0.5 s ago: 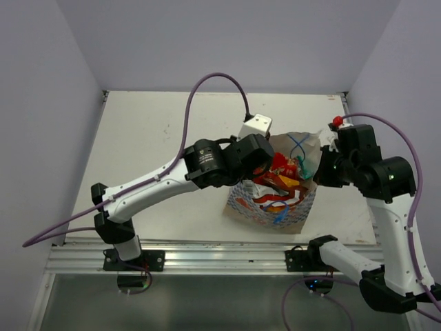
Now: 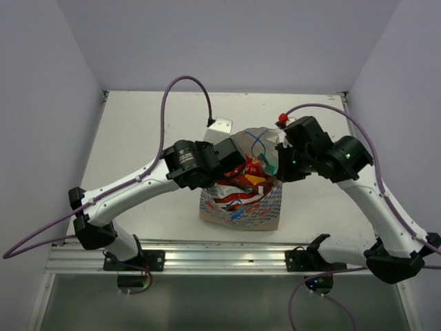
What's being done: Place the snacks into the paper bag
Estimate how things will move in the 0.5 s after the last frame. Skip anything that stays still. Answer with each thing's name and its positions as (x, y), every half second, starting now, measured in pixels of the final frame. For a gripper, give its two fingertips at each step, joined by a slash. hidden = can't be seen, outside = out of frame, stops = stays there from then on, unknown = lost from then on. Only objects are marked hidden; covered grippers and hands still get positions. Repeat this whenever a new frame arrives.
checkered paper bag with snacks: (243, 181) (227, 183)
robot's left gripper: (208, 165)/(208, 165) (174, 168)/(203, 171)
robot's right gripper: (278, 176)/(278, 176) (258, 173)/(262, 172)

